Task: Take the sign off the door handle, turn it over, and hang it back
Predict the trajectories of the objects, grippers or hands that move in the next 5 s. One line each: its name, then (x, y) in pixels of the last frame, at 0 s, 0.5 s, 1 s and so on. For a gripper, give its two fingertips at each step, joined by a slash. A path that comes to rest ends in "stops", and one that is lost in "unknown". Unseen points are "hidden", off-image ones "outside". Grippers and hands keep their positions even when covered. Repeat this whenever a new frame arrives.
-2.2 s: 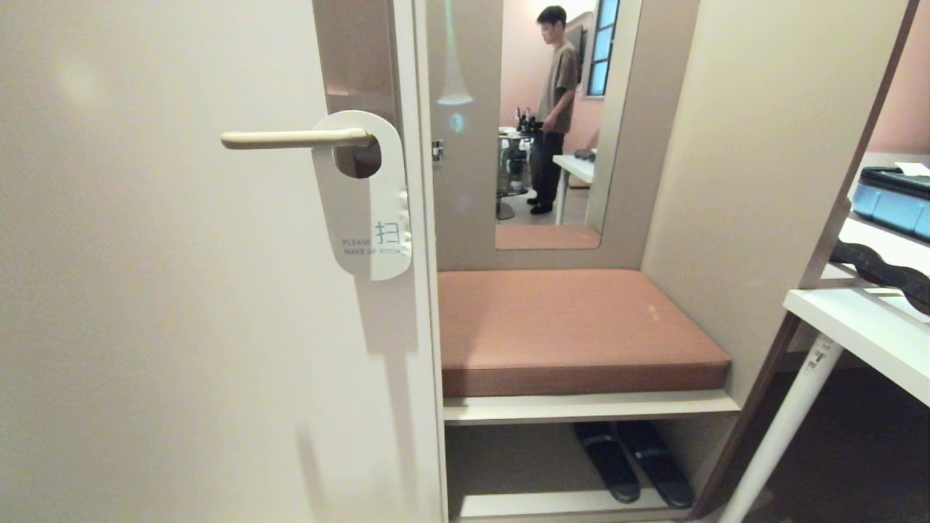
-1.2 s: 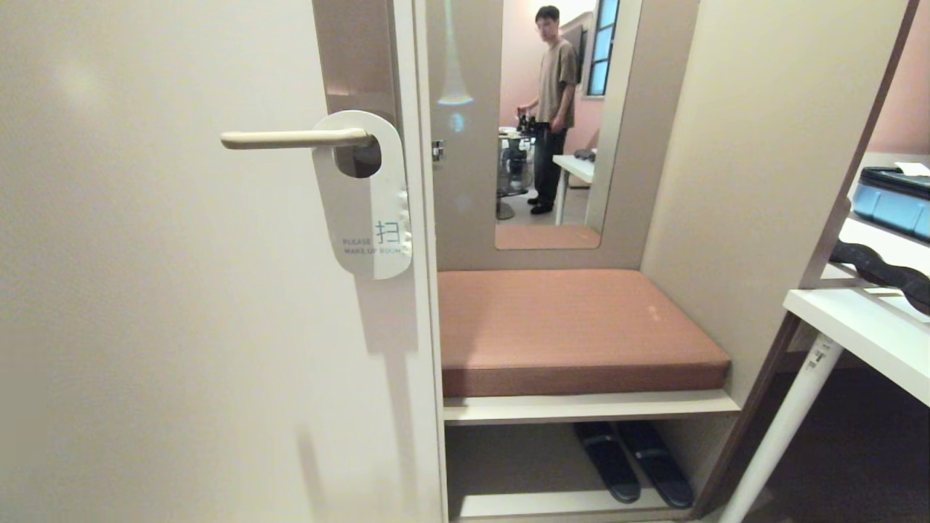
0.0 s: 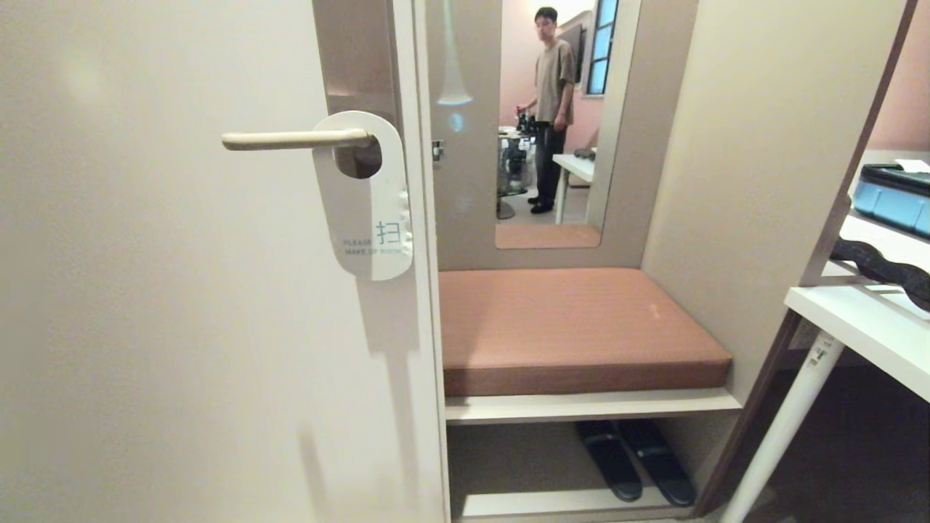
white door hanger sign: (365, 196) (461, 196) (486, 195) stops

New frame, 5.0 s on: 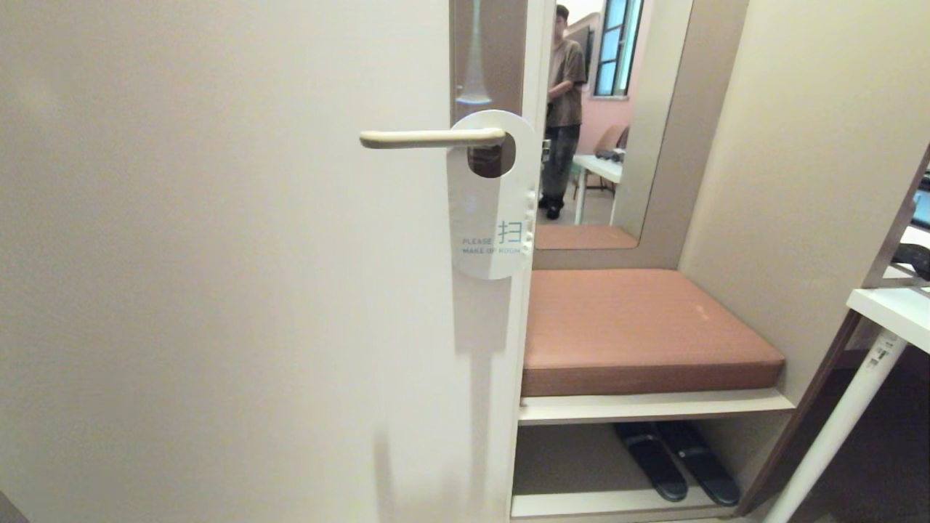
robot's right gripper: outside (916, 201)/(917, 201) (833, 219)/(834, 219) (758, 220)/(759, 219) (687, 212)/(687, 211) (640, 216)/(640, 215) (602, 223)/(602, 222) (589, 233)/(589, 232) (578, 234)/(578, 233) (567, 245)/(569, 224) (564, 257)/(570, 219)

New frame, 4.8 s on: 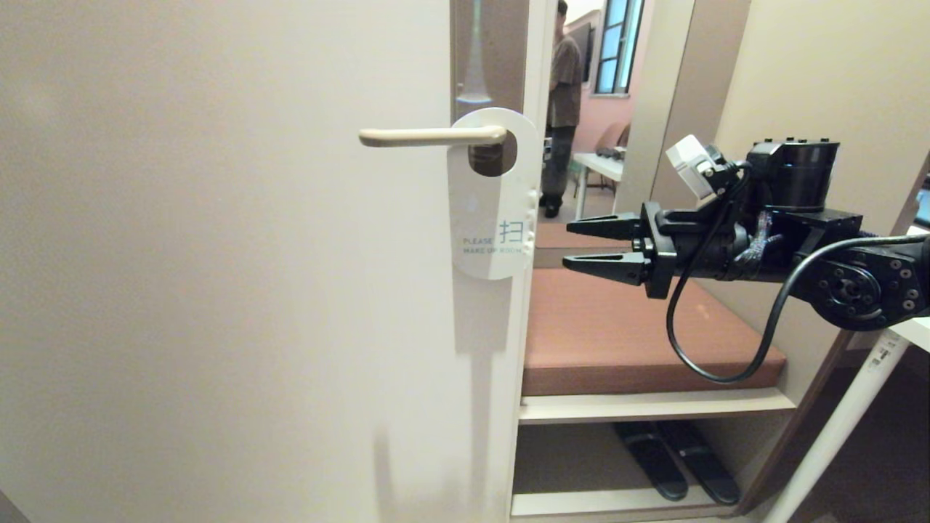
robot's right gripper: (566, 253)/(570, 220) (561, 259)/(567, 216) (545, 258)/(552, 210) (530, 264)/(536, 212) (517, 258)/(525, 204) (507, 263)/(515, 208) (494, 264)/(504, 208) (488, 260)/(501, 205) (482, 260)/(495, 204) (477, 250)/(492, 196) (477, 243)/(490, 199)

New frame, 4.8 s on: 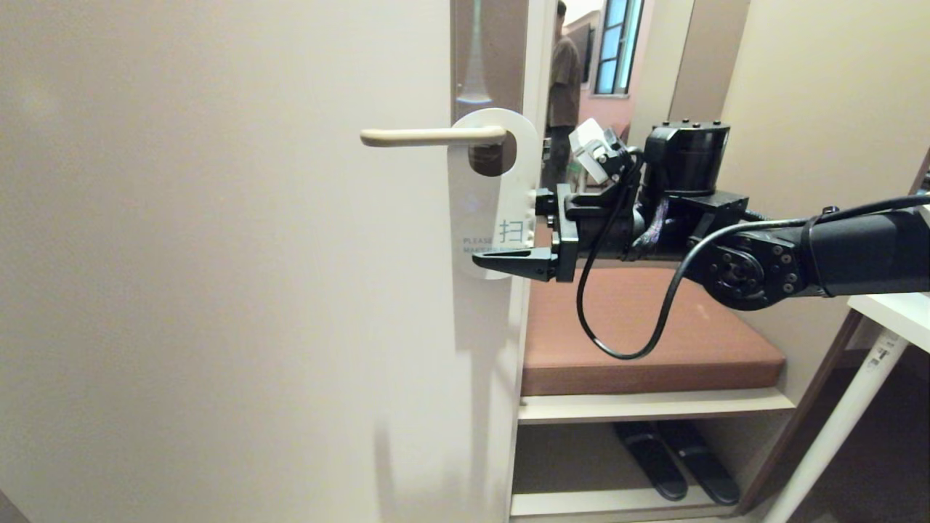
white door hanger sign: (491, 195) (491, 195) (493, 191) (488, 189) (475, 187) (461, 184) (449, 180) (438, 178) (433, 172) (428, 167) (418, 167)
robot's right gripper: (476, 248)/(491, 195) (480, 234)/(487, 209) (484, 222)/(484, 220) (475, 221)/(475, 220) (458, 221)/(459, 219) (449, 208)/(450, 207) (439, 208)/(441, 207) (431, 208)/(432, 207) (427, 205)/(428, 204) (425, 198)/(427, 197) (417, 200)/(419, 199)

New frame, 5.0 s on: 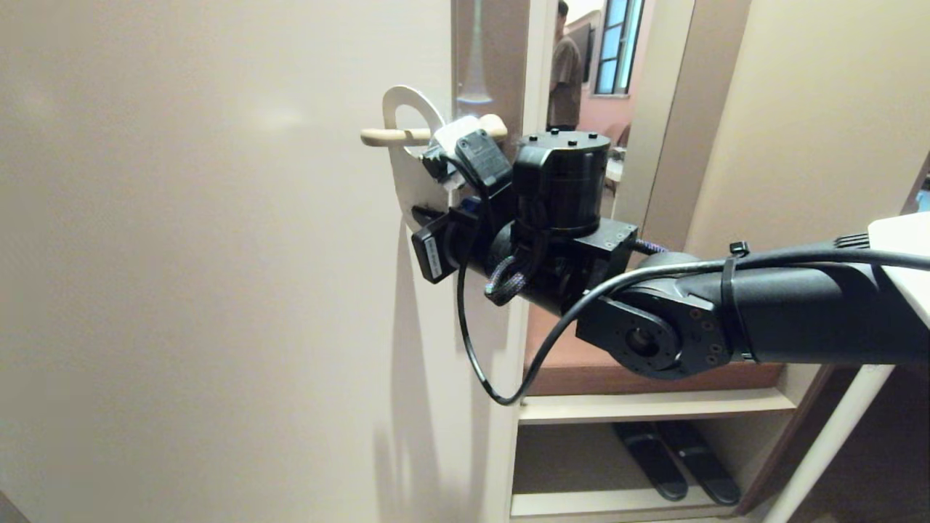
white door hanger sign: (418, 167) (410, 158) (416, 160) (409, 161) (401, 163) (389, 163) (381, 164) (377, 171) (374, 171) (365, 172) (350, 174)
robot's right gripper: (417, 200)/(419, 199) (409, 194)/(411, 193) (414, 195)/(416, 194) (412, 193)/(414, 192) (408, 195)/(410, 194) (400, 188)/(402, 187) (392, 190)/(394, 190) (378, 199)/(380, 198) (373, 197)/(375, 197) (362, 198)/(365, 197) (351, 202)/(353, 201)

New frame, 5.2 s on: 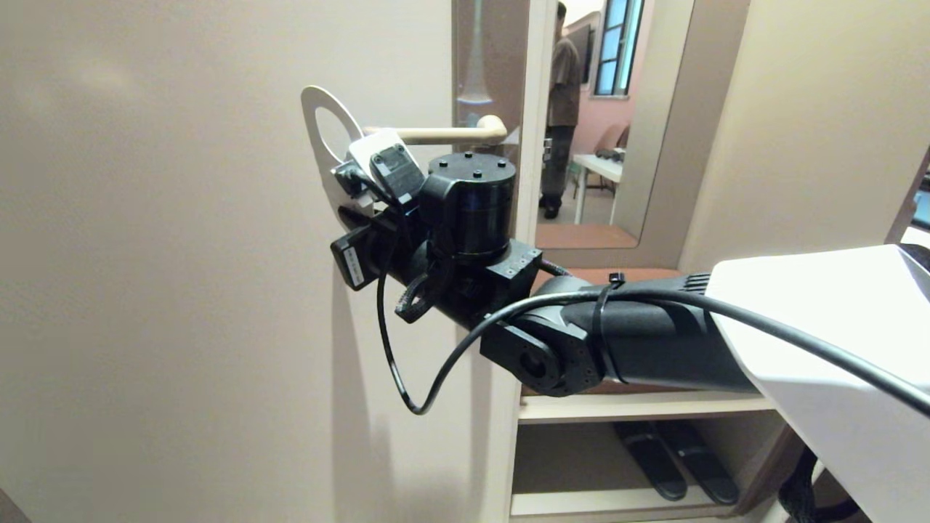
white door hanger sign: (344, 174) (338, 179) (349, 185) (405, 213) (485, 255) (564, 295) (634, 339) (748, 375) (882, 409) (921, 469) (929, 522)
robot's right gripper: (344, 199)/(346, 198) (338, 212)/(340, 210) (343, 225)/(345, 223) (384, 258)/(386, 256) (460, 291)/(462, 289) (545, 317)/(547, 315) (603, 364)/(605, 362) (703, 376)/(705, 375) (859, 425)/(862, 425) (913, 501)/(916, 500) outside

